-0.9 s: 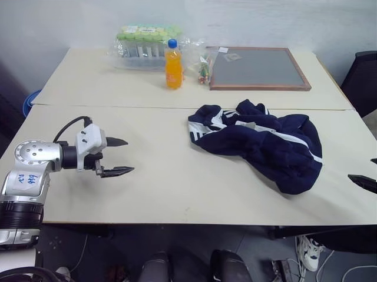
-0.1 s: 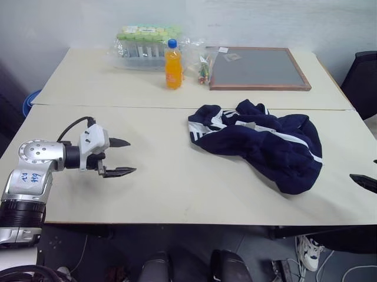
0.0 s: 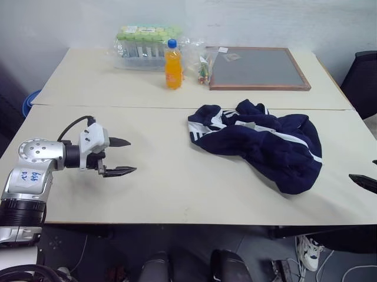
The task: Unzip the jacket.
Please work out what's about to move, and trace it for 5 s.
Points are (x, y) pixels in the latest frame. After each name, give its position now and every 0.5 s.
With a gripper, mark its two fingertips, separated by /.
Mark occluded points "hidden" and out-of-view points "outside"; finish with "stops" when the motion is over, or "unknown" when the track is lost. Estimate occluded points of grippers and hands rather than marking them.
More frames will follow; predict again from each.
navy jacket with white stripes: (264, 143) (267, 144) (269, 144) (269, 144) (269, 144) (247, 161) (245, 163) stops
paper tags on zipper pull: (247, 125) (252, 126) (253, 126) (253, 126) (252, 126) (233, 157) (233, 163) stops
left gripper: (131, 144)/(137, 169) (157, 135)/(160, 162) (203, 130)/(200, 152) (213, 135)/(209, 150) (207, 142)/(206, 146) (176, 182)/(174, 186) (180, 193)/(178, 197) (179, 193)/(176, 201) (180, 186)/(173, 208) (185, 170)/(179, 193) (190, 155)/(185, 178)
right gripper: (349, 175)/(372, 162) (326, 172)/(349, 155) (276, 192)/(295, 172) (281, 188)/(294, 175) (287, 184)/(290, 180) (302, 206)/(302, 202) (311, 205)/(311, 201) (313, 210)/(313, 200) (314, 222)/(316, 189) (300, 208)/(300, 182) (286, 195)/(284, 174)

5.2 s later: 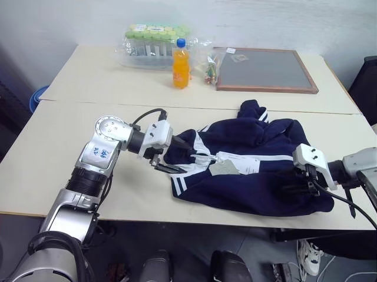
navy jacket with white stripes: (246, 165) (248, 170) (249, 174) (246, 174) stops
paper tags on zipper pull: (234, 164) (233, 166) (231, 167) (231, 167) (231, 167) (231, 165) (233, 159) (232, 151) (242, 146) (260, 142) (304, 139)
left gripper: (193, 149)/(187, 172) (193, 148)/(188, 172) (195, 146)/(190, 170) (197, 141)/(193, 165) (199, 136)/(195, 160) (199, 136)/(195, 160) (199, 137)/(196, 160) (201, 138)/(197, 161) (206, 141)/(203, 162) stops
right gripper: (280, 189)/(278, 172) (281, 208)/(280, 200) (273, 216)/(274, 209) (255, 197)/(258, 183) (236, 177)/(242, 156) (232, 173)/(237, 159) (230, 167)/(231, 164) (236, 159)/(238, 156) (246, 153)/(248, 151) (263, 147)/(265, 145) outside

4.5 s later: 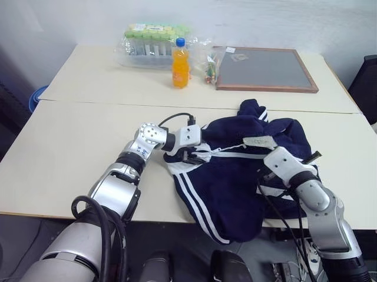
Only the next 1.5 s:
paper tags on zipper pull: (260, 142) (304, 139) (348, 136) (362, 134)
left gripper: (209, 144)/(207, 163) (206, 143)/(205, 162) (204, 142)/(202, 162) (200, 142)/(199, 162)
right gripper: (263, 147)/(265, 145) outside outside (362, 140)/(364, 137)

